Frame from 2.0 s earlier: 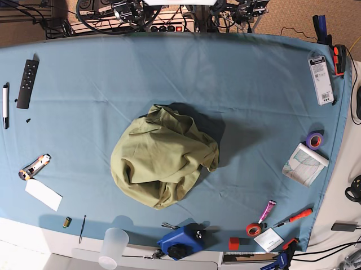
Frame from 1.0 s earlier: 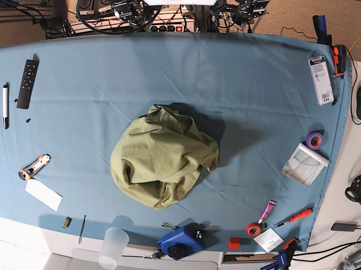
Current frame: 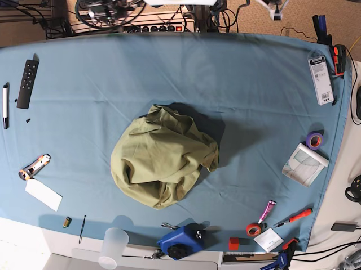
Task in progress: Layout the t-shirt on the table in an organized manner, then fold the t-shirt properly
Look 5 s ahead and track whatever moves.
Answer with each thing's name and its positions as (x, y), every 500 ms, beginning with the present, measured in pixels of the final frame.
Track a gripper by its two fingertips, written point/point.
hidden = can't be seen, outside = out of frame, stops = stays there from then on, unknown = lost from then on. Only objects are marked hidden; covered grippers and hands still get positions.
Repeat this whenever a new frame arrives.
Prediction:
olive green t-shirt: (162, 156) (162, 156) (162, 156) (162, 156) (162, 156) (162, 156) (162, 156) (162, 156) (162, 156) (154, 154) (146, 152)
robot's left gripper: (267, 5)/(267, 5) outside outside (300, 13)/(300, 13) (299, 61)/(299, 61) (295, 93)/(277, 87) (294, 106)/(274, 99) (293, 107)/(273, 100) (293, 110)/(273, 103) (294, 114)/(274, 108) (294, 114)/(274, 108)
robot's right gripper: (125, 4)/(124, 4) outside outside (114, 24)/(114, 24) (108, 58)/(107, 58) (99, 70)/(93, 73) (109, 93)/(96, 98) (111, 110)/(92, 118) (138, 116)/(122, 128) (151, 121)/(140, 131) (133, 141)/(132, 141)

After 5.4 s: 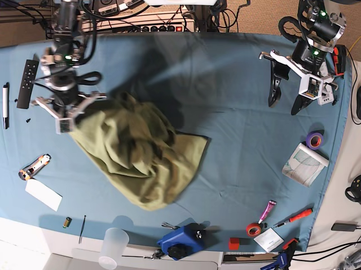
olive green t-shirt: (140, 150) (127, 144) stops
robot's left gripper: (294, 114)/(274, 108) (294, 114)/(274, 108) (283, 117)/(263, 109) (223, 125)/(206, 119) (194, 140)/(178, 136) (192, 146)/(176, 143) (180, 146)/(174, 145) (181, 153)/(175, 151) (199, 153)/(180, 152) (190, 151)/(173, 150) (177, 145)/(176, 145)
robot's right gripper: (78, 121)/(76, 121) (75, 104)/(62, 108) (72, 111)/(57, 114) (66, 110)/(51, 113) (62, 105)/(47, 107) stops

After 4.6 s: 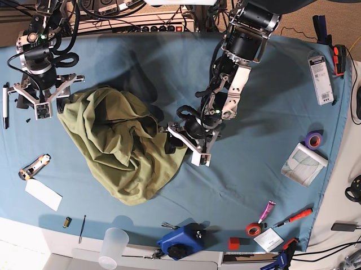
olive green t-shirt: (124, 143) (126, 142) (134, 140) (167, 136) (184, 131) (190, 130) (192, 129) (192, 129) (184, 133) (175, 144) (175, 149)
robot's left gripper: (186, 149)/(171, 149) (177, 145)/(176, 145) (205, 146)/(204, 146) (252, 130)/(251, 130) (281, 114)/(280, 114) (281, 114)/(280, 114) (281, 114)/(280, 114) (281, 116)/(280, 116) (280, 112)/(279, 112) (280, 106)/(279, 106) (280, 107)/(279, 107)
robot's right gripper: (62, 105)/(47, 107) (62, 105)/(47, 107) (62, 105)/(47, 108) (88, 104)/(73, 110) (93, 104)/(78, 110) (100, 99)/(82, 108) (124, 103)/(108, 112) (130, 99)/(120, 104) (99, 167)/(98, 167) (93, 212)/(92, 212) (94, 212)/(82, 214)

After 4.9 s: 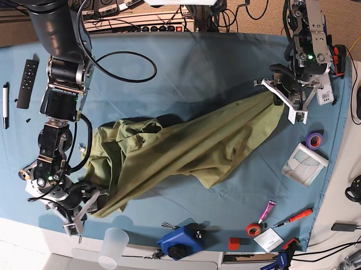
olive green t-shirt: (175, 149) (175, 148) (175, 147) (175, 148) (177, 147) (177, 147) (177, 147) (177, 147) (176, 146) (169, 137) (161, 120)
robot's left gripper: (280, 106)/(279, 106) (280, 108)/(279, 108) (280, 108)/(279, 108) (280, 108)/(279, 108) (280, 108)/(279, 108) (280, 108)/(279, 108) (280, 109)/(279, 109) (280, 109)/(279, 109) (280, 109)/(279, 109) (281, 109)/(280, 109) (285, 98)/(284, 98)
robot's right gripper: (100, 208)/(88, 211) (65, 219)/(52, 220) (68, 187)/(57, 187) (72, 199)/(62, 198) (70, 169)/(60, 169) (88, 159)/(80, 160) (92, 129)/(83, 130) (108, 128)/(99, 129) (104, 123)/(103, 123) (77, 125)/(76, 125) (55, 86)/(54, 86)

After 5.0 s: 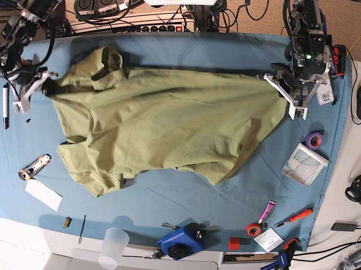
olive green t-shirt: (161, 120) (159, 112) (162, 119) (173, 108) (182, 112) (188, 124) (193, 132) (190, 151) (164, 181) (186, 200) (189, 183)
robot's left gripper: (285, 98)/(284, 98) (283, 84)/(282, 84) (287, 93)/(286, 93) (321, 83)/(320, 83) (316, 112)/(314, 112) (325, 133)/(324, 133) (349, 127)/(348, 127) outside (333, 205)/(331, 205) (323, 215)/(322, 215) (353, 191)/(352, 191)
robot's right gripper: (55, 86)/(54, 86) (48, 82)/(47, 82) (48, 105)/(47, 105) (17, 114)/(16, 114) (41, 125)/(40, 126) (60, 153)/(58, 154) (69, 161)/(67, 162) (39, 186)/(37, 187) (14, 232)/(12, 232) (58, 255)/(57, 255) (68, 244)/(66, 245)

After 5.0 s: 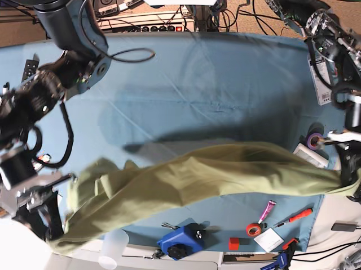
olive green t-shirt: (189, 183) (180, 170) (171, 160) (168, 161) (168, 163) stops
robot's left gripper: (353, 191)/(352, 191) (325, 201)/(323, 201) (271, 226)/(269, 226) (264, 234)/(263, 235) (269, 236)/(251, 239) (271, 224)/(252, 226) (265, 218)/(252, 218) (275, 194)/(260, 192) (276, 166)/(260, 164) (276, 159)/(260, 157) (276, 160)/(260, 158)
robot's right gripper: (68, 244)/(66, 245) (72, 218)/(70, 218) (72, 213)/(71, 213) (73, 223)/(72, 222) (85, 231)/(71, 231) (86, 221)/(72, 220) (93, 207)/(80, 208) (93, 163)/(80, 166) (95, 105)/(83, 107) (100, 110)/(87, 110) (111, 121)/(103, 121)

